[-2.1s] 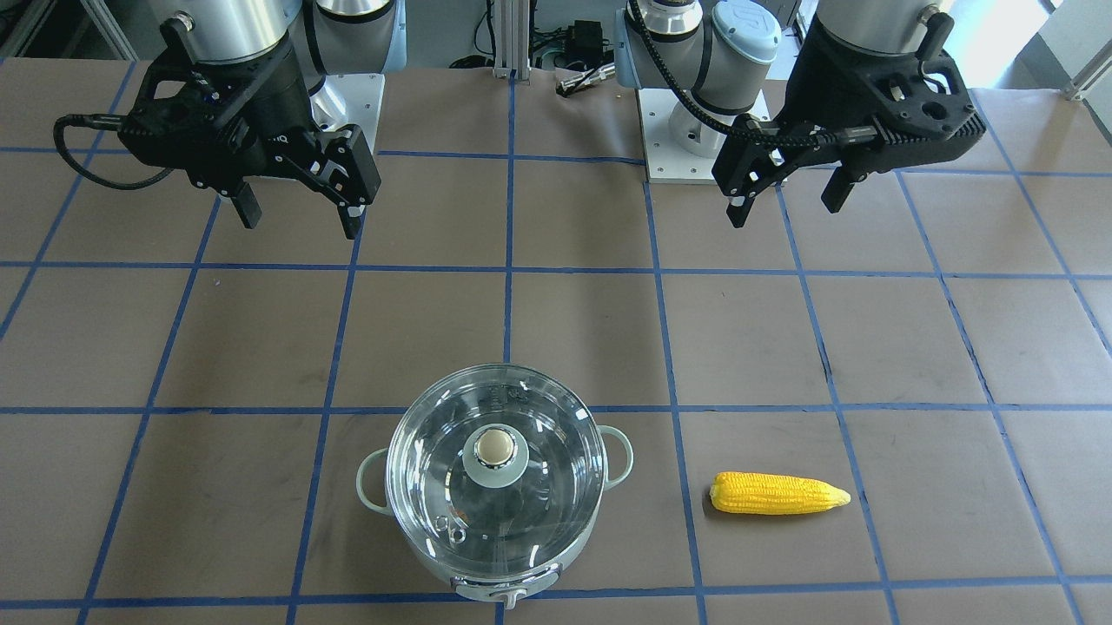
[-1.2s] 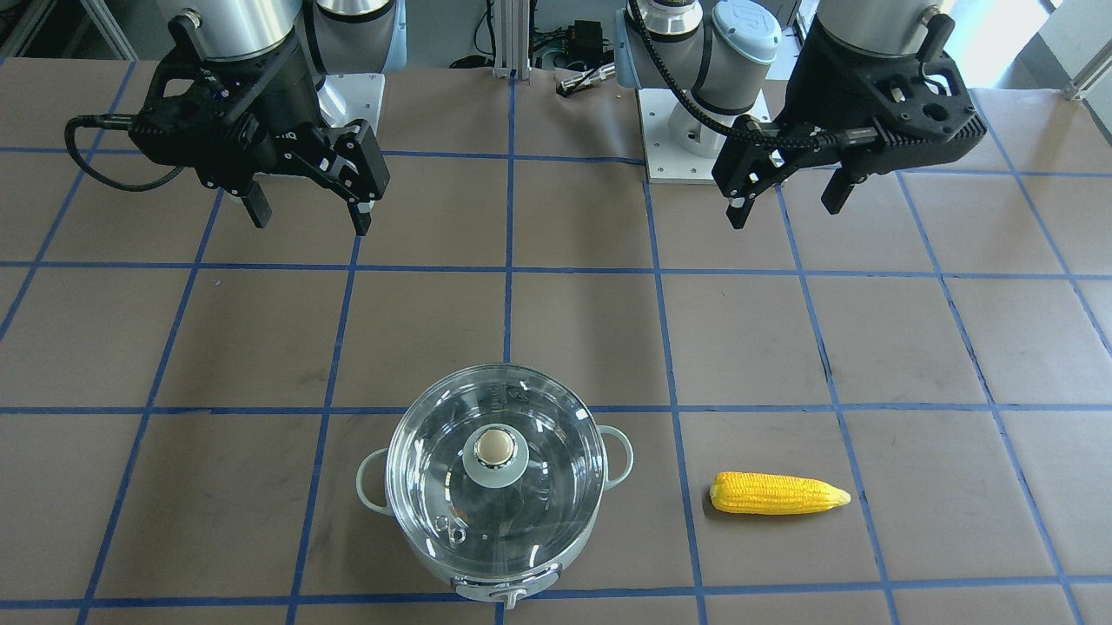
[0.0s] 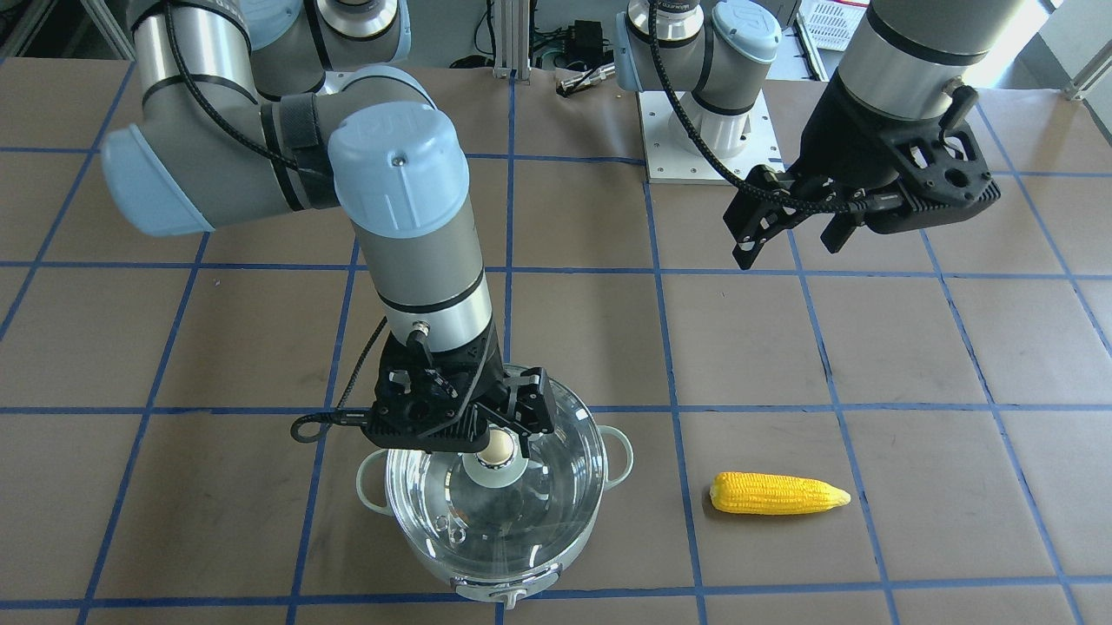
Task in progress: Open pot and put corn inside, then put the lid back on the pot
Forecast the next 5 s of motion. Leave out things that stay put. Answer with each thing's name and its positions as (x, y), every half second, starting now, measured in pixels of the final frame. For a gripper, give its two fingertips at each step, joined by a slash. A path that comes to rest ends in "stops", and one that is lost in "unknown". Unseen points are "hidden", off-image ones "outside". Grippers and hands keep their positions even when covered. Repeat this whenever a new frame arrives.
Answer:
glass pot lid with knob: (497, 470) (497, 470) (497, 470) (497, 470) (497, 470) (496, 471) (494, 472) (439, 415) (363, 336) (308, 274) (302, 255)
robot's left gripper: (822, 249)/(742, 265) (843, 268)/(773, 299) (876, 285)/(823, 332) (865, 360)/(844, 432) (866, 420)/(881, 500) (829, 458)/(853, 535) (796, 482)/(816, 556) (779, 463)/(788, 533) (775, 455)/(779, 523) (773, 470)/(774, 517) (770, 473)/(770, 505)
robot's right gripper: (519, 457)/(430, 451) (525, 466)/(443, 465) (519, 465)/(448, 464) (518, 468)/(459, 468) (517, 469)/(462, 468) (514, 469)/(466, 469) (513, 469)/(469, 469) (499, 447)/(450, 449) (382, 333)/(328, 334) (322, 254)/(268, 254) (320, 238)/(267, 238)

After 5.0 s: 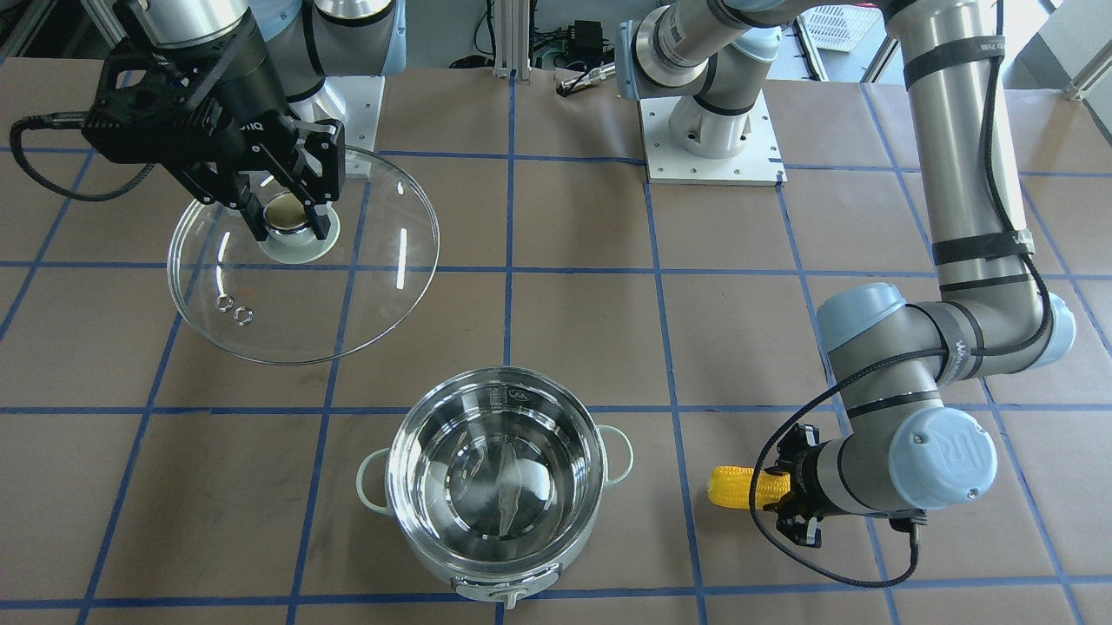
glass pot lid with knob: (302, 255) (303, 250) (304, 245) (303, 241) (301, 240) (298, 239) (296, 238) (292, 238) (290, 238) stops
yellow corn cob: (775, 490) (708, 454) (642, 419) (587, 406) (556, 435) (525, 464) (504, 482) (500, 484) (498, 487) (490, 479) (482, 469)
robot's left gripper: (770, 475)/(771, 506) (757, 420)/(754, 454) (685, 388)/(683, 416) (567, 400)/(564, 428) (523, 446)/(522, 473) (512, 465)/(514, 492) (496, 469)/(497, 497) (496, 470)/(496, 496) (499, 470)/(499, 496) (498, 470)/(499, 514) (502, 460)/(500, 512)
robot's right gripper: (320, 238)/(267, 238) (322, 232)/(269, 232) (323, 228)/(271, 228) (321, 223)/(268, 223) (316, 221)/(263, 222) (312, 221)/(259, 222) (313, 221)/(260, 222) (310, 221)/(257, 222) (308, 219)/(255, 222) stops

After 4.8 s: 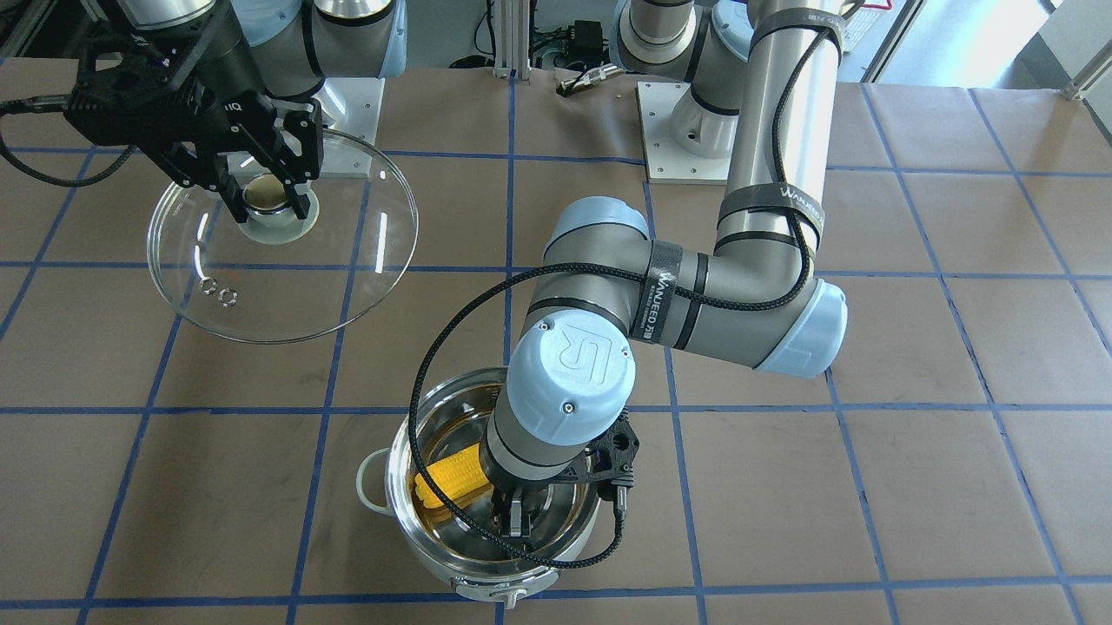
glass pot lid with knob: (281, 236) (280, 235) (294, 254) (341, 318) (388, 382) (439, 424) (491, 455) (494, 459) (495, 462) stops
robot's left gripper: (499, 463)/(499, 515) (530, 449)/(522, 503) (615, 374)/(585, 441) (751, 327)/(698, 378) (838, 306)/(766, 339) (854, 273)/(768, 289) (839, 233)/(756, 250) (805, 221)/(717, 231) (789, 220)/(698, 216) (791, 223)/(699, 215) (797, 223)/(706, 216)
robot's right gripper: (301, 218)/(247, 220) (300, 216)/(246, 218) (300, 216)/(246, 218) (289, 243)/(234, 245) (349, 348)/(295, 349) (494, 424)/(446, 424) (512, 449)/(466, 450) (513, 454)/(468, 458) (513, 455)/(468, 458) stops

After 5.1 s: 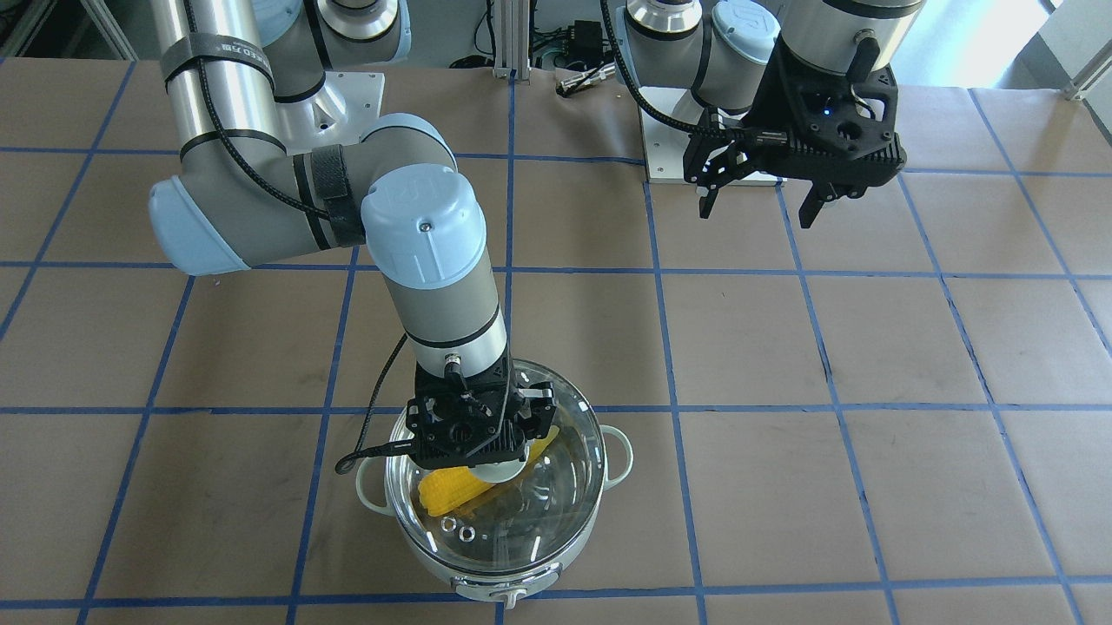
robot's left gripper: (796, 223)/(705, 215) (797, 222)/(706, 214) (801, 222)/(710, 215) (801, 222)/(710, 216) (803, 222)/(712, 215) (802, 222)/(711, 216) (803, 220)/(712, 214) (805, 219)/(713, 213) (809, 211)/(718, 206) (819, 211)/(728, 207) (820, 211)/(729, 207)
robot's right gripper: (516, 462)/(472, 466) (517, 466)/(473, 472) (517, 470)/(473, 475) (517, 468)/(473, 474) (512, 460)/(468, 464) (511, 460)/(467, 464) (521, 453)/(440, 462) (415, 383)/(323, 385) (309, 250)/(216, 244) (295, 220)/(199, 214) (293, 220)/(198, 214)

